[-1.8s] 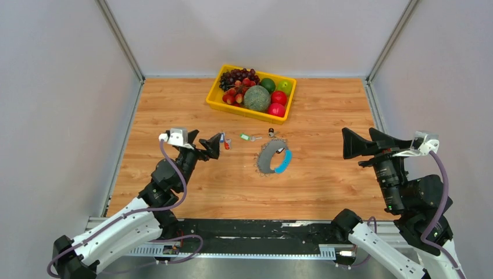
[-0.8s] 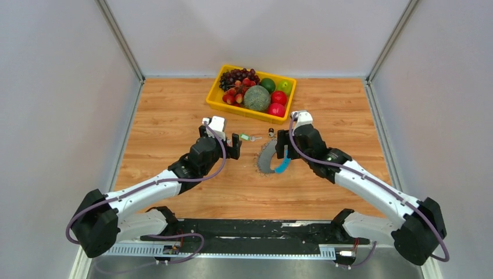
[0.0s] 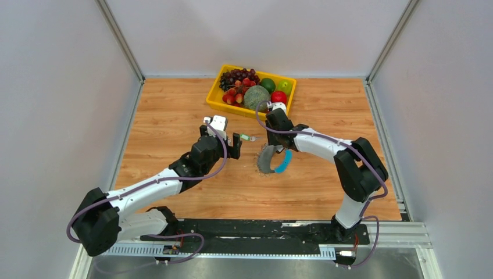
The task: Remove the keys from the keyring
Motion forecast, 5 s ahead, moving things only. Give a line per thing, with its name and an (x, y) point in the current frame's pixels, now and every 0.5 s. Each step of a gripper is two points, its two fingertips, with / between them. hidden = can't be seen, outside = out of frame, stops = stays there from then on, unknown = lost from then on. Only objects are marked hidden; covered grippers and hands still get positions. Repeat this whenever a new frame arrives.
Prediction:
large metal keyring with blue handle: (273, 156) (273, 157) (274, 156) (270, 149) (266, 151) (264, 157) (261, 159) (258, 150) (261, 141) (268, 141) (275, 137)
key with black tag: hidden (281, 148) (282, 148) hidden hidden hidden hidden (265, 136) (268, 130) (278, 130) hidden
robot's left gripper: (220, 135)/(241, 141) (220, 136)/(241, 141) (221, 135)/(242, 140) (229, 139)/(249, 146) (242, 142)/(257, 155) (251, 149)/(260, 162) (258, 156)/(258, 156) (252, 149)/(252, 149) (253, 136)/(253, 136) (259, 136)/(259, 136) (252, 134)/(258, 141)
robot's right gripper: (272, 138)/(278, 137) (273, 138)/(279, 137) (275, 136)/(275, 136) (274, 130)/(274, 130) (272, 135)/(272, 135) (270, 140)/(270, 140) (265, 144)/(280, 136) (274, 157)/(288, 146) (273, 160)/(286, 150) (272, 152)/(284, 145) (277, 147)/(278, 147)

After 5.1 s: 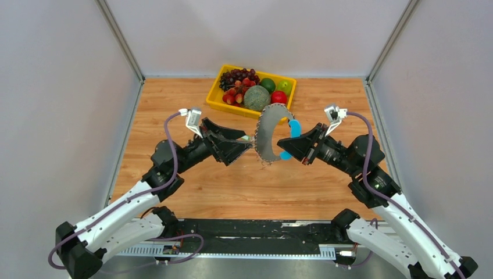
large metal keyring with blue handle: (277, 134) (272, 135) (270, 138) (270, 140) (276, 144) (258, 157) (260, 166) (260, 164) (257, 163) (257, 165) (255, 182)
key with black tag: hidden (278, 119) (274, 123) (275, 126) (284, 130) (263, 153) (241, 170) (237, 179) (238, 182) (239, 184) (239, 198)
robot's left gripper: (244, 132)/(252, 142) (238, 144)/(249, 160) (244, 146)/(253, 163) (249, 144)/(257, 159) (250, 147)/(250, 147) (248, 153)/(248, 153) (253, 165)/(253, 165) (246, 168)/(246, 168) (246, 163)/(246, 163) (248, 162)/(248, 162) (247, 171)/(247, 171)
robot's right gripper: (279, 141)/(279, 141) (275, 141)/(276, 141) (274, 144)/(274, 144) (273, 146)/(273, 145) (279, 145)/(279, 145) (282, 161)/(292, 157) (283, 168)/(290, 161) (274, 163)/(277, 158) (271, 171)/(273, 165) (274, 181)/(278, 162) (278, 146)/(283, 140)

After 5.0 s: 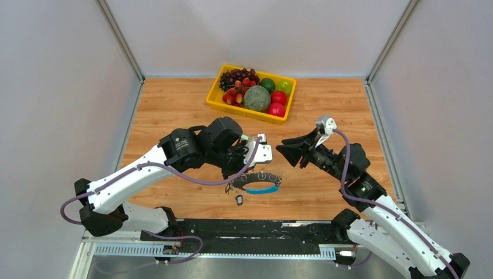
large metal keyring with blue handle: (255, 183) (262, 177) (257, 181) (244, 187) (242, 184) (248, 188) (255, 190) (252, 184) (246, 187) (248, 188) (262, 184)
key with black tag: (239, 199) hidden hidden (250, 192) hidden (262, 187) (266, 188) hidden hidden (250, 184) hidden
robot's right gripper: (277, 146)/(282, 141) (269, 171)/(271, 166) (266, 178)/(268, 173) (257, 168)/(259, 161) (252, 178)/(253, 170) (248, 175)/(248, 173) (255, 173)/(255, 173) (255, 172)/(255, 172) (250, 174)/(250, 174) (253, 167)/(253, 167) (256, 163)/(256, 163)

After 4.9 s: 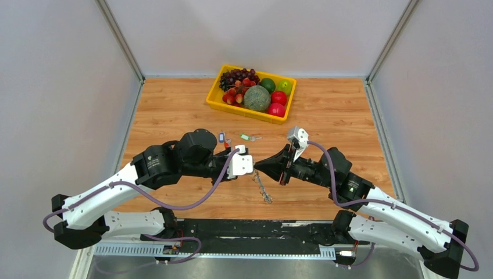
large metal keyring with blue handle: (261, 185) (269, 180) (264, 186) (250, 193) (246, 194) (253, 191) (256, 190) (258, 189) (258, 187) stops
robot's right gripper: (256, 163)/(256, 163) (259, 162)/(259, 162) (257, 168)/(257, 168) (250, 176)/(250, 176) (248, 177)/(248, 177) (251, 169)/(251, 169) (252, 169)/(252, 169) (251, 168)/(251, 168) (251, 170)/(251, 170) (254, 168)/(254, 168) (256, 169)/(257, 169)

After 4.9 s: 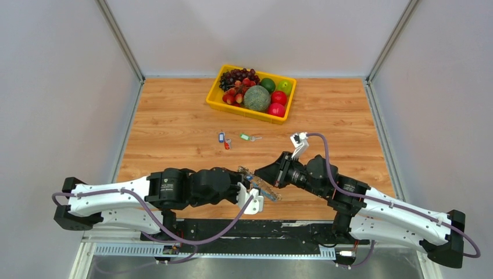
large metal keyring with blue handle: (259, 184) (263, 181) (263, 182) (259, 195) (261, 199) (262, 196) (255, 193) (253, 193) (253, 193) (255, 195) (250, 193)
key with black tag: hidden hidden hidden hidden hidden (242, 210) hidden hidden (257, 195) hidden hidden
robot's left gripper: (246, 177)/(246, 177) (249, 176)/(249, 176) (249, 176)/(249, 176) (250, 180)/(250, 180) (250, 186)/(250, 186) (252, 180)/(252, 180) (252, 175)/(252, 175) stops
robot's right gripper: (256, 169)/(256, 169) (260, 167)/(260, 167) (261, 167)/(261, 167) (264, 171)/(266, 170) (265, 170)/(268, 166) (257, 178)/(260, 173) (255, 183)/(258, 175) stops

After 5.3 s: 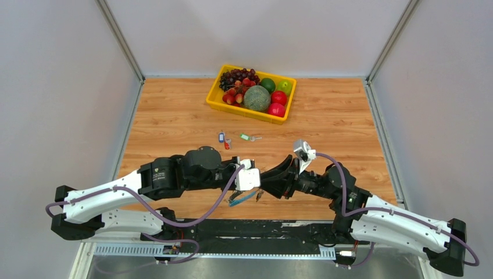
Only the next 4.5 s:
large metal keyring with blue handle: (246, 191) (249, 187) (250, 186) (252, 187) (252, 189) (251, 189) (250, 188) (253, 187) (257, 188) (262, 191)
key with black tag: (259, 196) hidden hidden hidden hidden hidden hidden (271, 188) hidden (257, 190)
robot's right gripper: (254, 182)/(255, 177) (257, 184)/(258, 175) (259, 182)/(260, 176) (255, 183)/(257, 177) (255, 182)/(256, 177) (256, 180)/(256, 176) (258, 176)/(258, 176) (263, 175)/(263, 175) stops

